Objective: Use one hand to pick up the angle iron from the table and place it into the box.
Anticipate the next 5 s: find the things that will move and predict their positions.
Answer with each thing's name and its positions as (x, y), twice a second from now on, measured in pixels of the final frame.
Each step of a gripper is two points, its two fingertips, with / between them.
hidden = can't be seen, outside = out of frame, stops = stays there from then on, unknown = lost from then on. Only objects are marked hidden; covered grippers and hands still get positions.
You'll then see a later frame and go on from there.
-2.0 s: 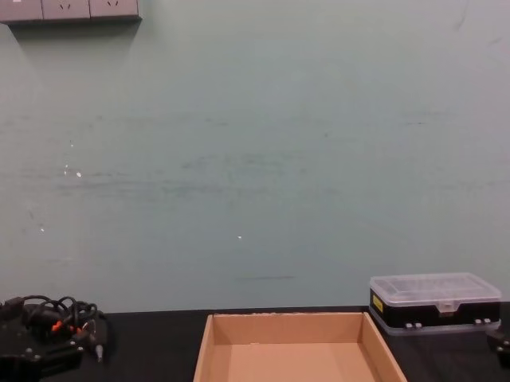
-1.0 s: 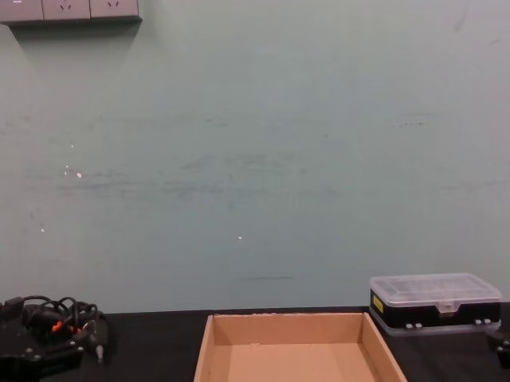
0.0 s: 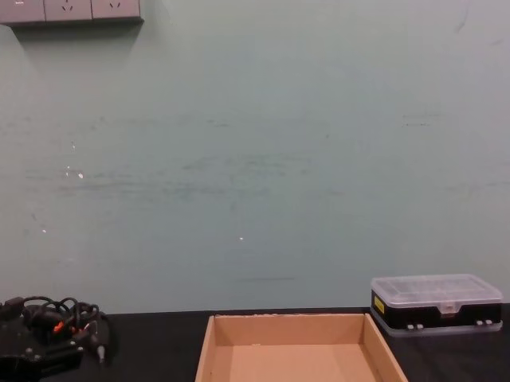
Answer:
silver angle iron bracket: hidden hidden hidden hidden hidden hidden hidden hidden (363, 326) (319, 287) (291, 310)
robot's right gripper: outside outside outside outside outside outside outside outside (352, 318)/(365, 309) (311, 274)/(324, 267) (286, 312)/(298, 303)

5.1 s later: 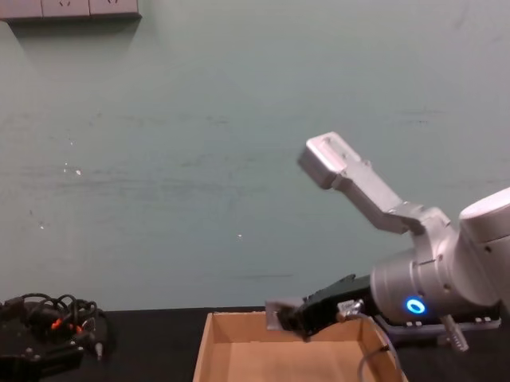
silver angle iron bracket: (286, 318) (282, 344) (270, 352) (258, 357) stops
robot's right gripper: (283, 319)/(295, 311) (282, 342)/(293, 333) (274, 345)/(298, 326) (264, 352)/(307, 318) (261, 334)/(306, 303) outside outside outside outside outside outside

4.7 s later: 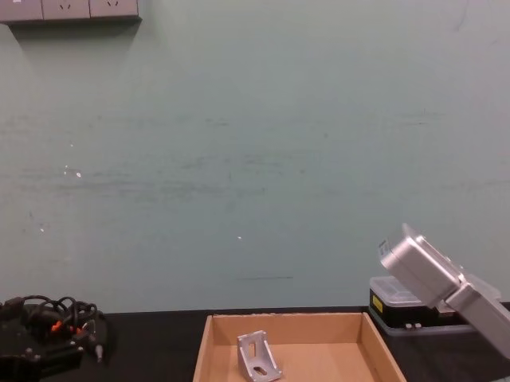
silver angle iron bracket: hidden hidden hidden (299, 337) (320, 313) (321, 328) (319, 344) (317, 357) stops
robot's right gripper: outside outside outside (283, 339)/(289, 328) (316, 294)/(324, 287) (313, 321)/(321, 314) (308, 336)/(317, 330) (304, 338)/(319, 327) (292, 344)/(328, 318) (271, 322)/(308, 287) outside

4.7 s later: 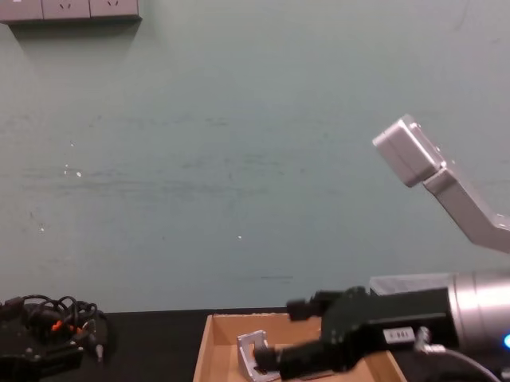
silver angle iron bracket: hidden hidden hidden hidden hidden hidden hidden hidden hidden (267, 351) (300, 340)
robot's right gripper: (259, 360)/(289, 312) outside outside outside outside outside outside outside outside (235, 336)/(263, 307) (280, 333)/(311, 313)

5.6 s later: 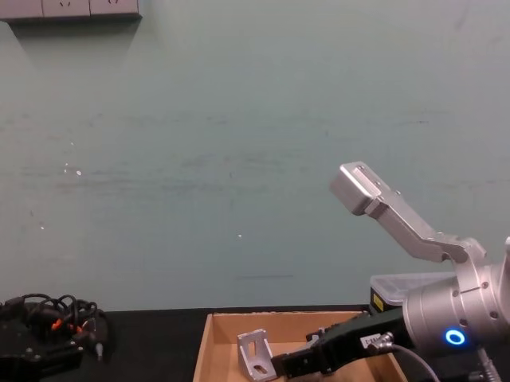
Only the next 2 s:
silver angle iron bracket: (302, 359) (300, 365) (298, 370) stops
robot's right gripper: (278, 366)/(308, 343) (277, 366)/(308, 343) (273, 370)/(314, 339) (268, 358)/(309, 328) (307, 291)/(352, 266)

